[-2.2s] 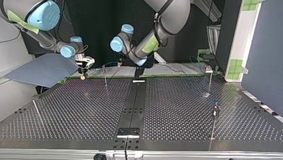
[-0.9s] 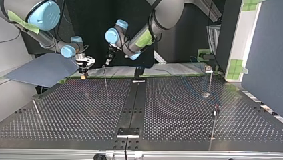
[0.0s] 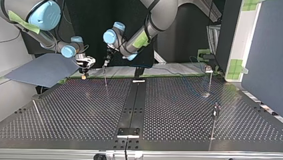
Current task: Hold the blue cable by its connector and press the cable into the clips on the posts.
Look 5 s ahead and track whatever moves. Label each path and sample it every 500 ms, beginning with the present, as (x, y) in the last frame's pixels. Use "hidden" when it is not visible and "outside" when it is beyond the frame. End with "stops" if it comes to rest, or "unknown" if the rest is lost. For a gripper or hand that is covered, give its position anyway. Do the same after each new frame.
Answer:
blue cable: (165, 69) (165, 69) (165, 70) (165, 69) (165, 69) (165, 69) (165, 68) (165, 67) (164, 66) (163, 64) (163, 64)
robot's left gripper: (107, 63) (106, 63) (107, 63) (107, 63) (107, 63) (108, 63) (109, 62) (108, 62) (105, 56) (109, 48) (116, 35)
robot's right gripper: (86, 76) (86, 76) (87, 76) (86, 76) (86, 76) (87, 76) (86, 75) (86, 69) (84, 67) (82, 63) (84, 58)

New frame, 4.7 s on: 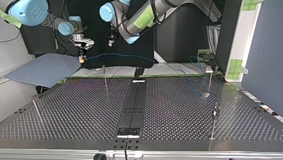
robot's left gripper: (112, 43) (115, 36) (115, 45) (123, 50) (121, 51) (119, 55) (116, 57) (118, 58) (123, 52) (123, 51) (121, 54)

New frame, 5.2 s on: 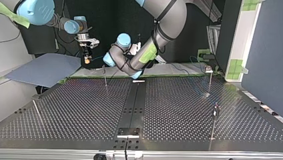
blue cable: (164, 63) (164, 63) (164, 62) (164, 62) (164, 62) (164, 62) (164, 62) (164, 62) (163, 60) (163, 57) (162, 57)
robot's left gripper: (121, 55) (123, 51) (124, 53) (125, 55) (128, 54) (129, 53) (126, 55) (127, 56) (128, 60) (124, 59) (126, 53)

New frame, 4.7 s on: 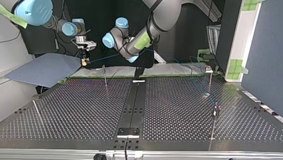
blue cable: (163, 56) (162, 57) (161, 59) (160, 62) (160, 63) (160, 66) (160, 66) (160, 65) (161, 66) (161, 66) (161, 68)
robot's left gripper: (125, 56) (124, 53) (118, 55) (114, 60) (112, 63) (110, 69) (111, 68) (110, 67) (111, 68) (112, 68) (114, 69)
robot's right gripper: (87, 63) (84, 64) (82, 65) (79, 67) (78, 68) (79, 69) (79, 69) stops

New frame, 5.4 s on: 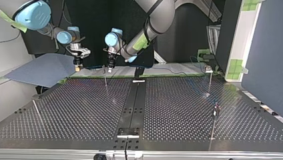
blue cable: (161, 69) (161, 65) (161, 67) (160, 67) (160, 70) (160, 73) (159, 75) (158, 77) stops
robot's left gripper: (110, 71) (113, 67) (113, 67) (112, 69) (112, 72) (117, 70) (116, 73) (117, 78) (119, 80) (119, 82) (116, 81)
robot's right gripper: (80, 69) (82, 68) (82, 67) (79, 69) (78, 70) (78, 72) (76, 75) (75, 78) (75, 81) (73, 85) (73, 85)

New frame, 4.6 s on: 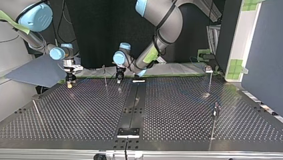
blue cable: (157, 79) (157, 78) (157, 78) (158, 74) (158, 71) stops
robot's left gripper: (119, 82) (115, 81) (114, 81) (117, 73) (114, 68) (111, 67) (108, 68) stops

